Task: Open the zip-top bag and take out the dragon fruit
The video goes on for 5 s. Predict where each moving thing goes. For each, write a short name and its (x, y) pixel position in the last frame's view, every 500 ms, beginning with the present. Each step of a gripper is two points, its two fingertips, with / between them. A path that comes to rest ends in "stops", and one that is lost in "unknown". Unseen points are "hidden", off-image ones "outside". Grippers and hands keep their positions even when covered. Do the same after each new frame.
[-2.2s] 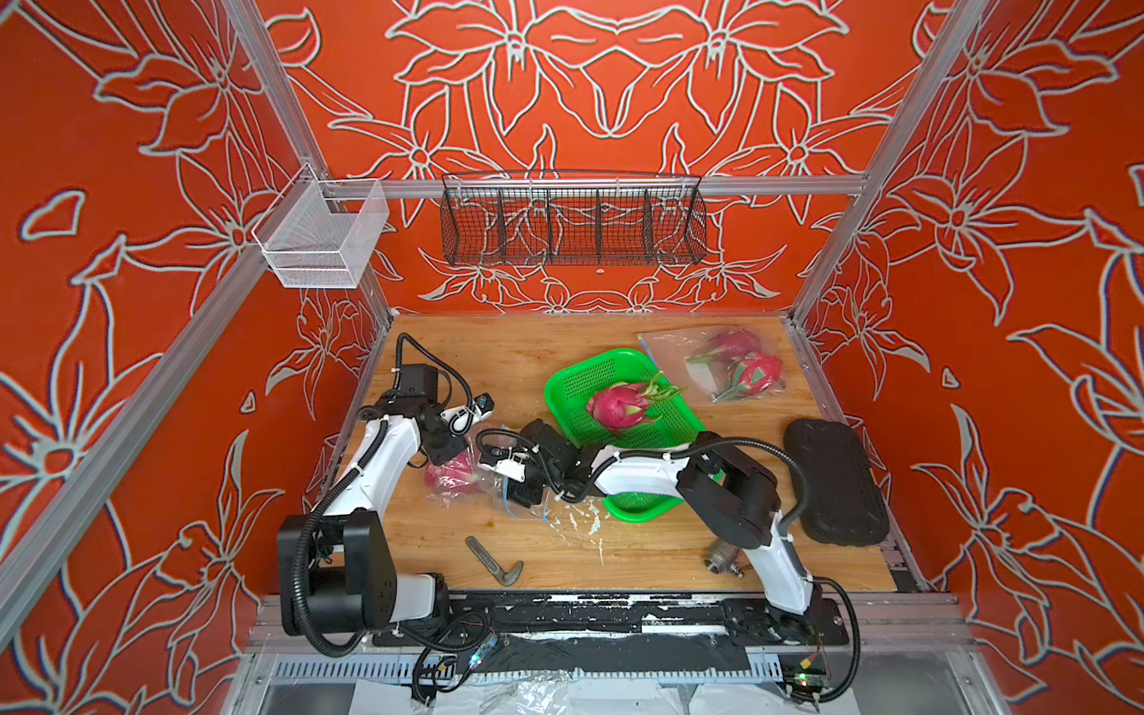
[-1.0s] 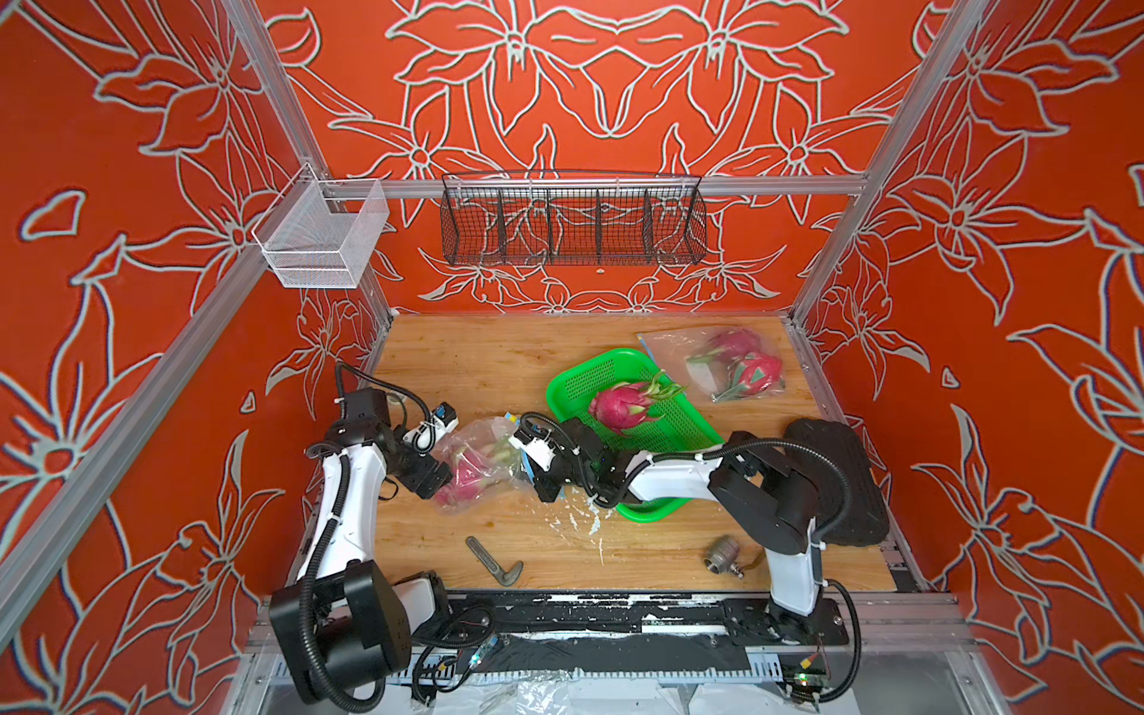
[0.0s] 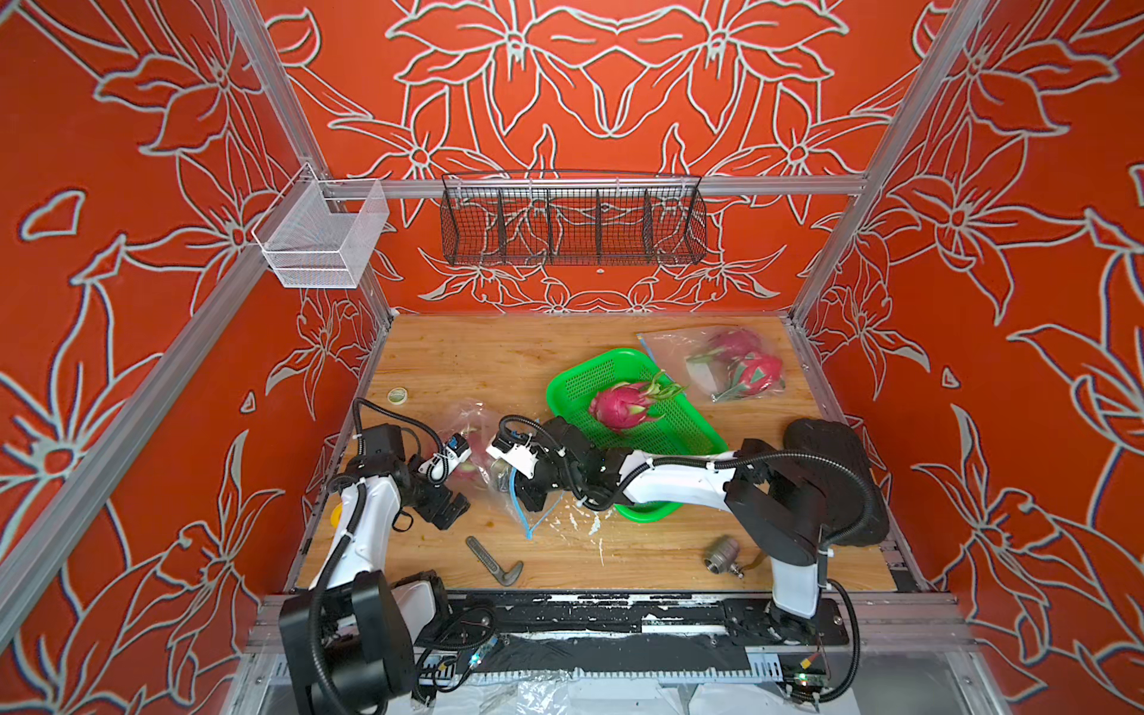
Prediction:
clear zip-top bag: (483, 463) (484, 465) (482, 465) (478, 463) (474, 460) (476, 458) (478, 458) (481, 457) (483, 454) (480, 449) (461, 443)
left gripper: (468, 504)/(449, 524) (457, 499)/(439, 521) (454, 480)/(438, 502) (461, 456)/(448, 474) (468, 432)/(458, 448) (458, 437)/(446, 453) (440, 444)/(427, 460) (425, 453)/(410, 469) (449, 484)/(425, 506) (433, 461)/(416, 481) (408, 429)/(399, 450)
right gripper: (499, 475)/(511, 500) (505, 477)/(518, 499) (495, 476)/(508, 497) (490, 470)/(502, 491) (485, 465)/(497, 486) (489, 465)/(502, 487) (493, 465)/(506, 487) (498, 465)/(510, 488) (508, 461)/(518, 483) (516, 461)/(525, 479) (522, 468)/(527, 479)

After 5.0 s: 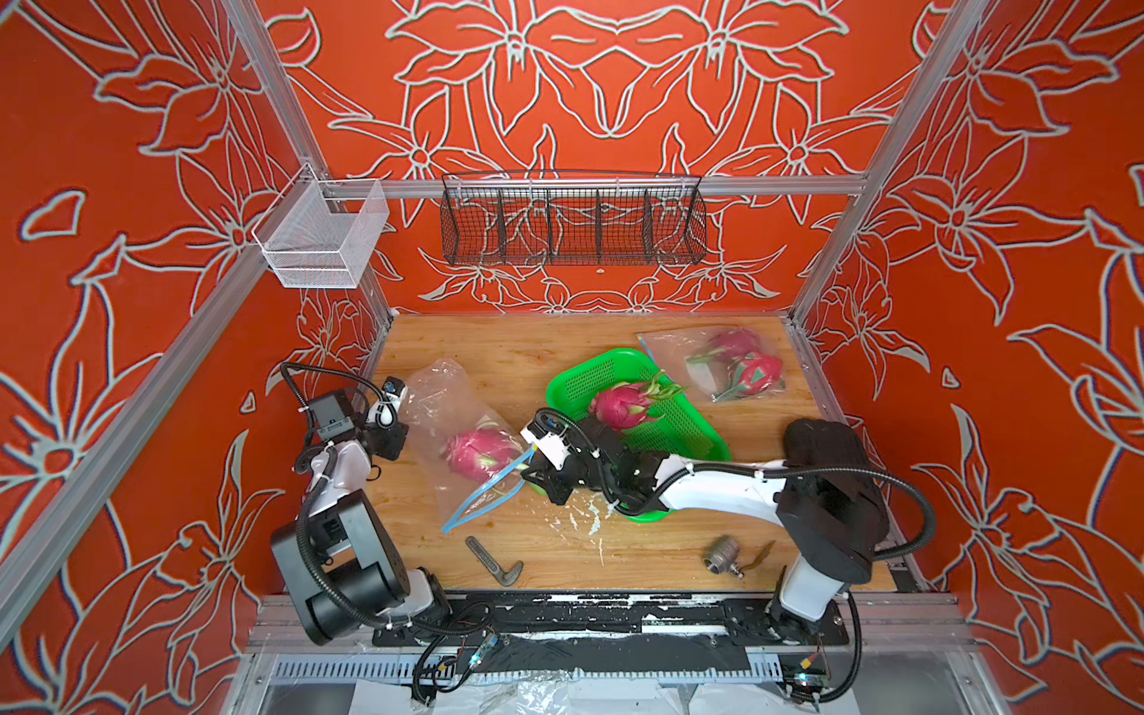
clear zip-top bag: (461, 443) (473, 435) (486, 426) (491, 424) (496, 425) (500, 425) (500, 425) (500, 425) (500, 425) (500, 425) (490, 418)
pink dragon fruit with long green tips: (484, 454) (539, 440) (596, 419) (610, 425) (613, 438) (616, 451) stops
clear zip-top bag with white label: (715, 365) (715, 365) (715, 365) (715, 365) (715, 365) (715, 365) (715, 365) (716, 361) (719, 347) (733, 347) (693, 329)
red dragon fruit with green scales: (744, 366) (744, 366) (744, 366) (744, 366) (744, 366) (744, 366) (744, 366) (743, 363) (740, 356) (742, 372) (719, 357)
left gripper: (408, 429)/(399, 450) (415, 409)/(409, 431) (422, 394)/(420, 414) (442, 403)/(437, 422) (464, 417)/(456, 436) (487, 432)/(475, 449) (493, 436)/(480, 452) (495, 438)/(483, 453) (495, 438)/(484, 454) (495, 440)/(484, 456) (492, 422)/(481, 442)
right gripper: (522, 468)/(527, 479) (575, 459)/(578, 468) (629, 441)/(630, 452) (662, 421)/(661, 435) (689, 399)/(688, 418) (717, 378)/(715, 400) (715, 381)/(714, 396) (705, 372)/(705, 382) (708, 365)/(708, 375) (735, 332)/(733, 343) (697, 322)/(701, 349)

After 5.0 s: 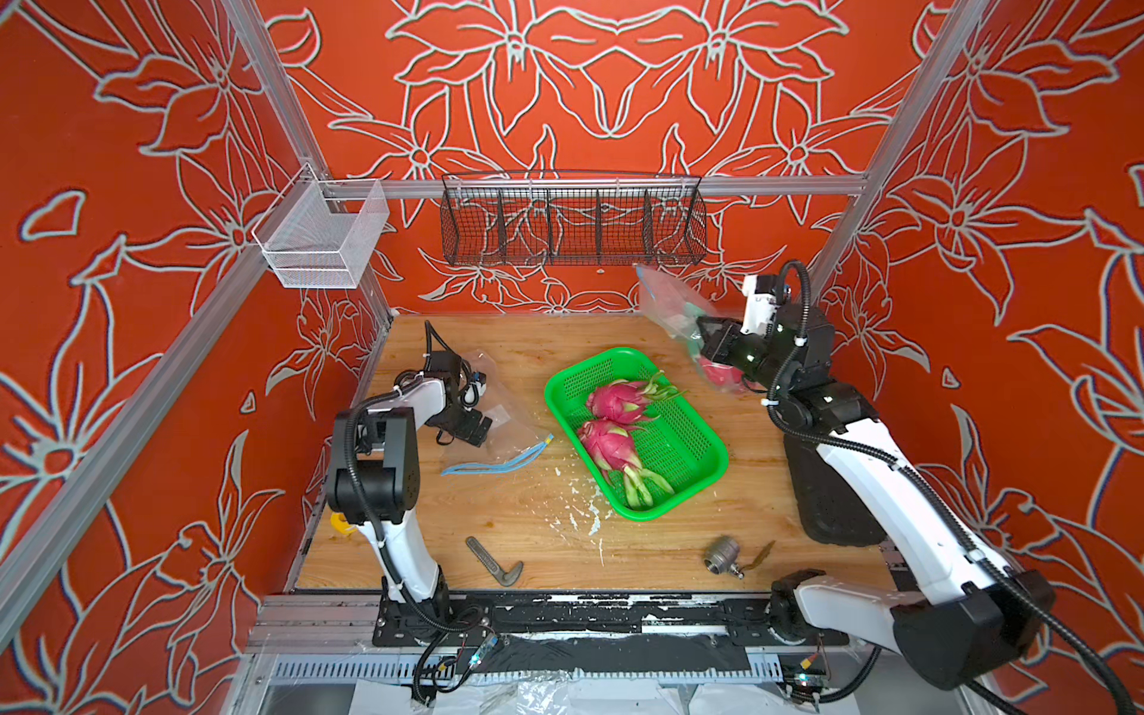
clear zip-top bag: (490, 418) (483, 410) (477, 405) (473, 403) stops
clear zip-top bag with white label: (693, 329) (584, 372) (513, 404) (498, 416) (500, 426) (504, 430) (499, 427) (497, 431) (502, 434) (492, 415) (491, 405)
red dragon fruit with green scales: (719, 357) (625, 394) (561, 420) (541, 428) (539, 436) (535, 442) (515, 442) (506, 452) (509, 454) (499, 441) (498, 425)
left gripper: (492, 422)/(481, 442) (473, 425)/(448, 453) (454, 430)/(421, 461) (437, 436)/(402, 465) (436, 423)/(422, 456) (440, 405)/(443, 436) (438, 393)/(433, 409) (465, 388)/(458, 401) (465, 397)/(458, 415) (460, 379)/(456, 392) (454, 379)/(447, 392)
right gripper: (697, 322)/(701, 349) (594, 360)/(599, 374) (525, 388)/(530, 395) (507, 403)/(511, 410) (516, 416)/(519, 423) (534, 412)/(543, 425) (545, 383)/(568, 409) (544, 426)/(576, 453) (497, 436)/(529, 459) (506, 372)/(529, 395) (519, 358)/(536, 381)

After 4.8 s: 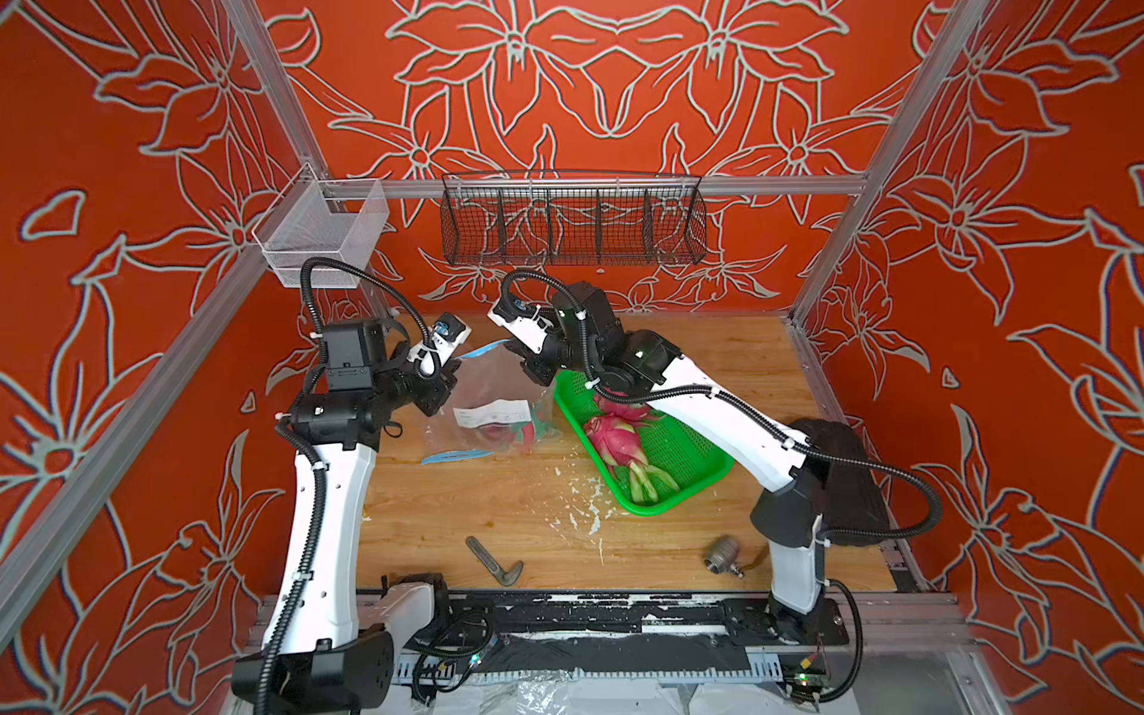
clear zip-top bag with white label: (488, 400) (495, 409) (498, 408) (504, 411) (502, 426) (501, 432) stops
left gripper: (459, 365)/(454, 381) (447, 395)/(440, 406) (465, 425)/(455, 434) (463, 404)/(456, 411) (466, 406)/(459, 413) (470, 412)/(463, 420) (470, 415)/(463, 422) (470, 418)/(463, 424) (470, 418)/(463, 424) (473, 420)/(466, 427) (466, 421)/(478, 444)
right gripper: (506, 345)/(526, 370) (534, 372)/(549, 393) (540, 367)/(555, 388) (548, 375)/(564, 395) (505, 405)/(501, 437) (472, 409)/(469, 440) (463, 408)/(470, 423) (475, 416)/(482, 427) (470, 415)/(472, 434) (467, 416)/(475, 429) (476, 416)/(482, 425)

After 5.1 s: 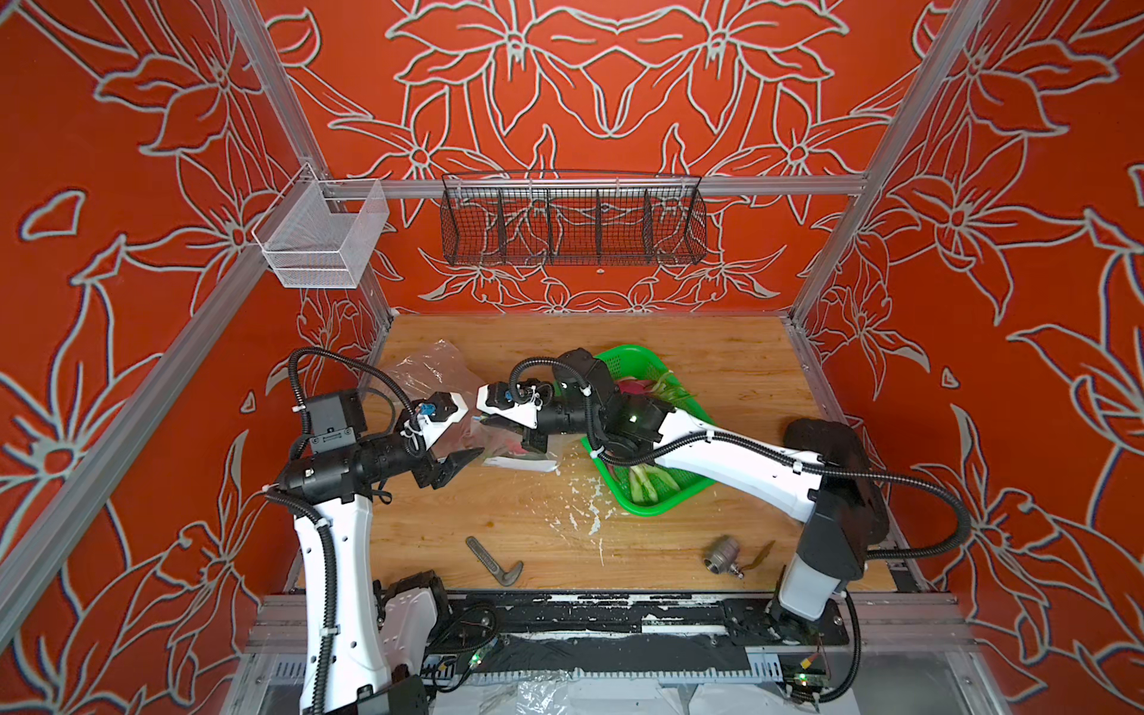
clear zip-top bag with white label: (502, 438) (502, 443) (500, 442) (502, 431) (499, 434) (498, 437) (497, 436) (492, 429) (479, 409) (458, 356) (478, 379)
red dragon fruit with green scales: (504, 440) (502, 445) (500, 443) (495, 443) (499, 442) (498, 443) (496, 443) (490, 441) (474, 430) (448, 390) (473, 390)
left gripper: (463, 422)/(483, 450) (477, 424)/(477, 433) (479, 418)/(474, 424) (436, 386)/(429, 397) (472, 395)/(490, 431) (480, 404)/(484, 421) (475, 405)/(472, 412) (447, 393)/(441, 400) (419, 363)/(415, 372) (397, 293)/(394, 302) (428, 358)/(423, 365)
right gripper: (479, 416)/(484, 424) (475, 422)/(481, 429) (479, 416)/(484, 424) (533, 390)/(536, 397) (499, 409)/(502, 415) (495, 408)/(499, 415) (496, 406)/(500, 413) (513, 402)/(517, 409) (549, 385)/(553, 392) (531, 316)/(535, 323) (546, 351)/(550, 358)

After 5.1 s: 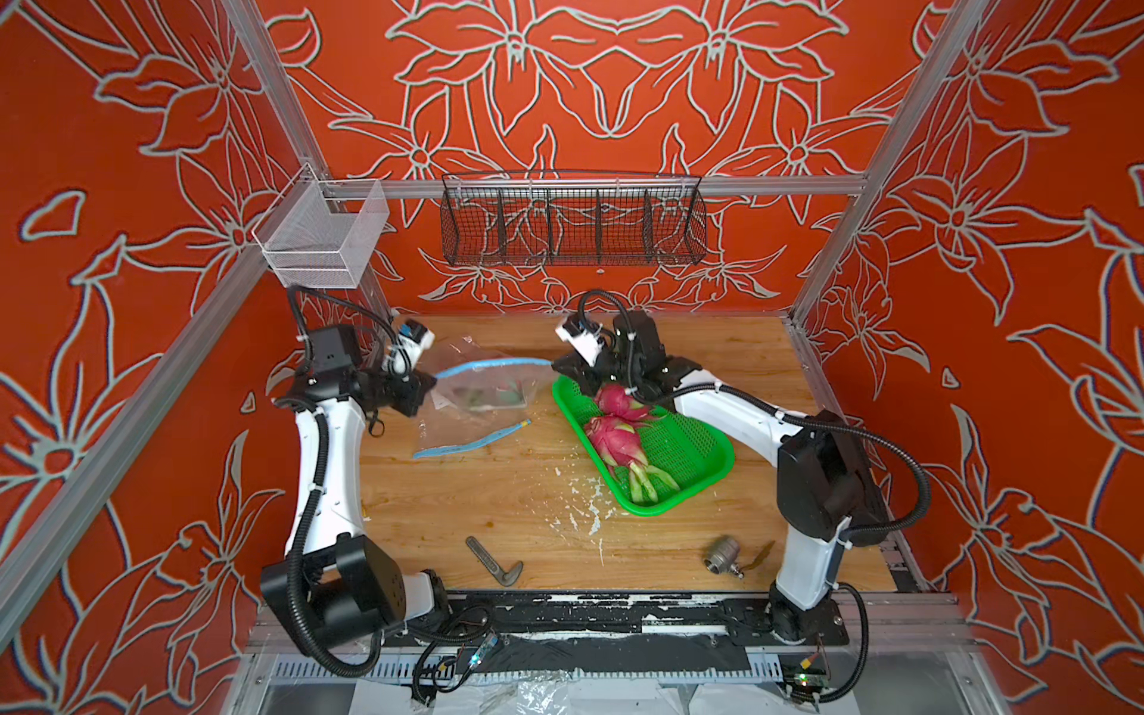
clear zip-top bag: (458, 397) (449, 390) (449, 390) (449, 390) (449, 392) (450, 396) (450, 400) (451, 410) (452, 431) (450, 437) (449, 447)
clear zip-top bag with white label: (484, 388) (495, 404) (495, 404) (495, 404) (494, 404) (490, 410) (490, 416) (488, 424) (481, 438) (481, 441) (477, 447)
red dragon fruit with green scales: (481, 391) (490, 384) (490, 384) (490, 384) (490, 384) (490, 385) (490, 386) (488, 392) (483, 406) (482, 410) (477, 415)
left gripper: (436, 377)/(431, 384) (474, 486)/(467, 493) (486, 463)/(481, 471) (487, 462)/(482, 471) (489, 464)/(484, 473) (481, 437)/(474, 446) (477, 425)/(470, 434) (481, 437)/(474, 446) (480, 447)/(473, 456) stops
right gripper: (551, 363)/(554, 370) (549, 452)/(554, 458) (549, 470)/(556, 478) (526, 486)/(544, 513) (504, 458)/(522, 485) (498, 444)/(513, 469) (499, 448)/(513, 472) (494, 459)/(510, 484) (486, 472)/(504, 500) (494, 474)/(507, 504) (486, 472)/(490, 497)

